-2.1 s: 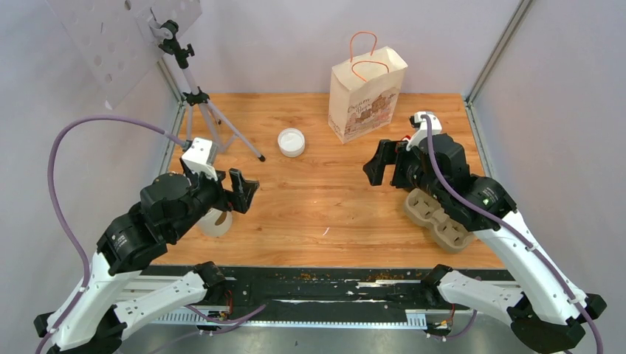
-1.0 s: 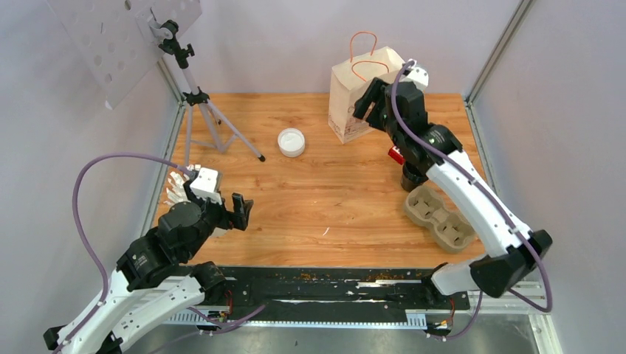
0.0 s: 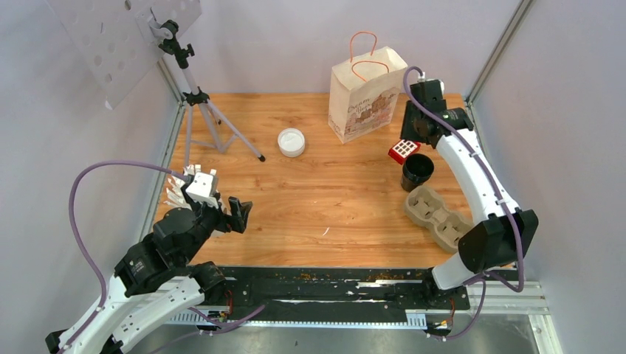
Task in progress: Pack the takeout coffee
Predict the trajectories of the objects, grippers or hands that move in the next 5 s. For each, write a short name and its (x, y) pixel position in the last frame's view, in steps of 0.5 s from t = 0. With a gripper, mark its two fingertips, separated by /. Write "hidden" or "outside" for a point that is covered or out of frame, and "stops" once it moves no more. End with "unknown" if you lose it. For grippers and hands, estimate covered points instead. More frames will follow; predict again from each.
dark translucent coffee cup: (417, 171) (417, 171) (417, 171) (417, 171) (418, 172) (419, 173) (419, 169) (423, 156) (376, 155) (336, 181) (318, 195)
robot's left gripper: (223, 194)/(251, 201) (223, 194)/(251, 201) (224, 194)/(252, 201) (224, 194)/(253, 201) (225, 194)/(253, 201) (225, 194)/(253, 201) (225, 194)/(253, 201) (225, 194)/(253, 201) (223, 191)/(252, 198) (212, 172)/(242, 171) (211, 176)/(241, 175)
robot's right gripper: (407, 135)/(417, 137) (404, 150)/(410, 150) (407, 160)/(410, 160) (406, 163)/(409, 163) (407, 164)/(407, 164) (409, 164)/(410, 164) (412, 158)/(412, 158) (421, 145)/(422, 145) (388, 139)/(389, 139) (335, 196)/(335, 195) (317, 209)/(317, 208)

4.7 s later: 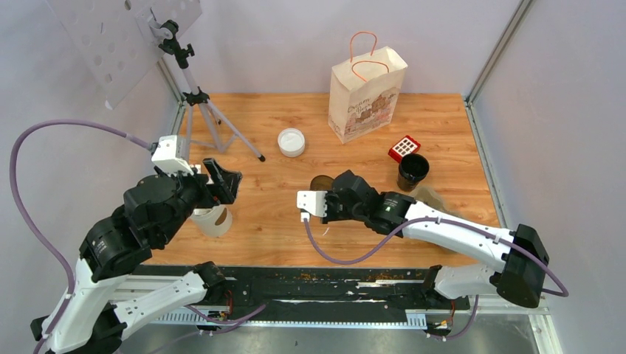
dark translucent coffee cup: (323, 189) (315, 199) stops
white plastic lid: (291, 140) (291, 140) (291, 140) (291, 140) (291, 140) (291, 140) (291, 139) (290, 136) (288, 134) (288, 127) (299, 140)
robot's left gripper: (211, 174)/(241, 172) (213, 177)/(243, 176) (225, 177)/(256, 179) (244, 154)/(274, 160) (270, 138)/(287, 140) (270, 133)/(280, 132) (274, 135)/(280, 135) (278, 138)/(278, 138) (277, 137)/(277, 137) (274, 124)/(274, 124) (287, 137)/(287, 137)
robot's right gripper: (324, 202)/(324, 201) (318, 212)/(318, 211) (321, 216)/(320, 212) (318, 212)/(322, 196) (320, 220)/(333, 192) (328, 219)/(342, 191) (324, 221)/(338, 194) (324, 222)/(338, 195) (322, 223)/(336, 197) (315, 216)/(333, 190) (317, 203)/(334, 174)

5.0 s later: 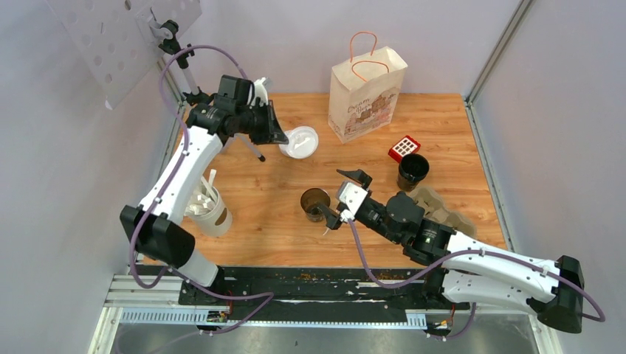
white plastic lid: (300, 142) (298, 182) (300, 189) (302, 196) (303, 198) (305, 203) (306, 216) (307, 225) (308, 222) (309, 204) (309, 175)
robot's left gripper: (287, 140)/(287, 140) (284, 178)/(284, 178) (286, 191)/(286, 191) (286, 194)/(286, 194) (288, 194)/(288, 194) (283, 168)/(292, 175) (290, 189)/(289, 213) (300, 208)/(296, 224) (300, 223)/(300, 224) (305, 210)/(305, 210) (309, 167)/(309, 167)
robot's right gripper: (317, 202)/(335, 172) (318, 211)/(321, 183) (311, 210)/(309, 194) (312, 211)/(309, 202) (310, 210)/(309, 207) (309, 214)/(309, 212) (314, 231)/(314, 228) (316, 236)/(315, 233) (315, 236)/(315, 233) (325, 240)/(326, 204) (318, 206)/(336, 168)

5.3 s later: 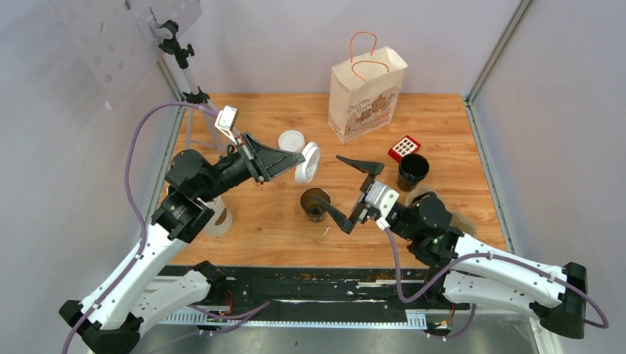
white plastic lid: (308, 162) (310, 167) (312, 171) (311, 174) (309, 177) (309, 181) (314, 190) (315, 197) stops
robot's left gripper: (303, 155)/(303, 155) (305, 158)/(305, 158) (307, 163)/(307, 163) (308, 167)/(308, 167) (297, 168)/(307, 166) (251, 165)/(276, 168) (205, 171)/(234, 174) stops
robot's right gripper: (312, 194)/(334, 158) (303, 193)/(324, 156) (302, 193)/(323, 157) (303, 192)/(320, 161) (306, 192)/(322, 164) (309, 194)/(326, 171) (310, 204)/(326, 183) (308, 199)/(325, 181) (309, 207)/(326, 189) stops

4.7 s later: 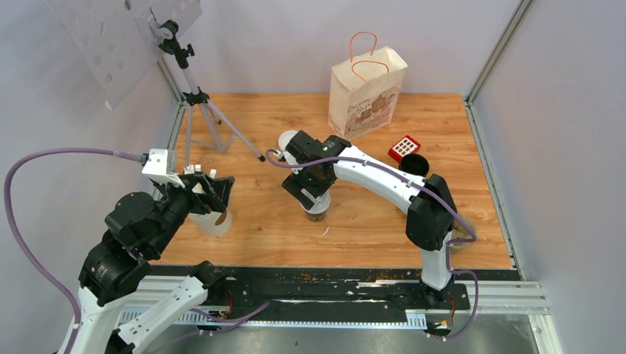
robot's left gripper: (203, 173)/(233, 175) (203, 173)/(233, 176) (212, 169)/(242, 173) (268, 174)/(283, 178) (289, 193)/(298, 194) (298, 196)/(303, 197) (297, 200)/(302, 201) (296, 202)/(302, 203) (295, 193)/(304, 194) (302, 193)/(310, 194) (303, 194)/(311, 196)
robot's right gripper: (308, 207)/(324, 189) (308, 207)/(325, 189) (310, 201)/(328, 183) (332, 191)/(343, 185) (327, 189)/(334, 186) (325, 191)/(331, 189) (324, 192)/(328, 191) (324, 192)/(328, 190) (325, 194)/(332, 191) (326, 191)/(335, 188) (325, 200)/(336, 199)

